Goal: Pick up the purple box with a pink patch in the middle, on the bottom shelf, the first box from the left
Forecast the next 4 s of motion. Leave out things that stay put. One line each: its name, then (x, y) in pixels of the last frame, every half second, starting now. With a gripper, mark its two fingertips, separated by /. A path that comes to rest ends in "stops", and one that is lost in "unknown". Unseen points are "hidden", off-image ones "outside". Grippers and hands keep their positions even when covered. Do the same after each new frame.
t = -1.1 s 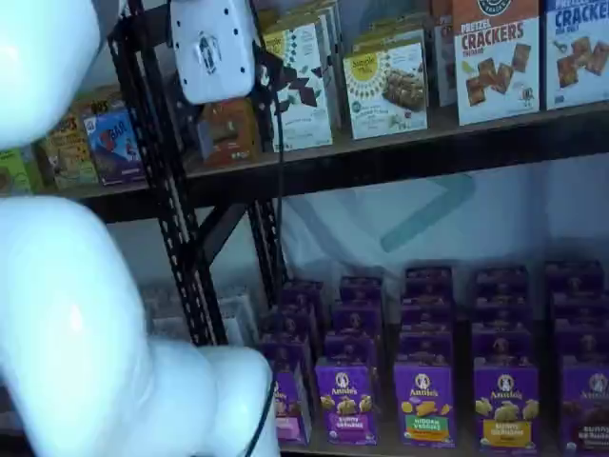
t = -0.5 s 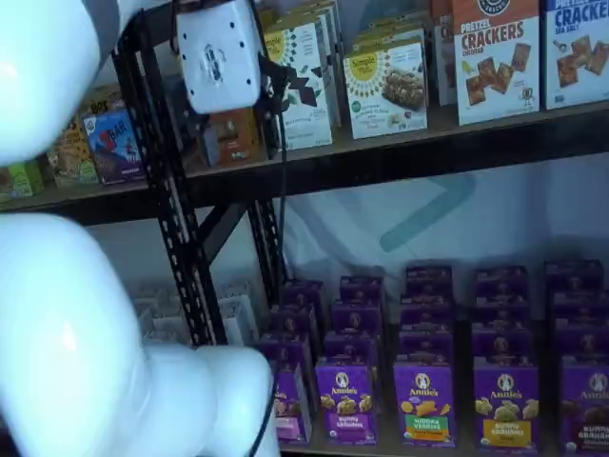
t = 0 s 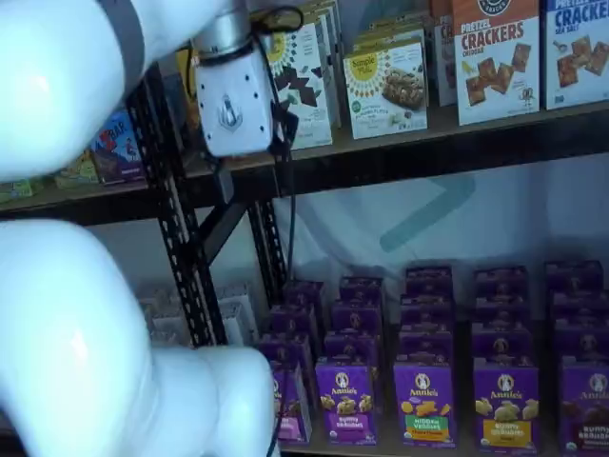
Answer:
gripper: (230, 196)/(281, 191) (241, 246)/(288, 243) (249, 290)/(293, 290) (254, 322)/(295, 323) (264, 344)/(303, 343) (265, 358)/(304, 359) (270, 351)/(307, 354) (267, 354)/(302, 355) (270, 359)/(304, 359)

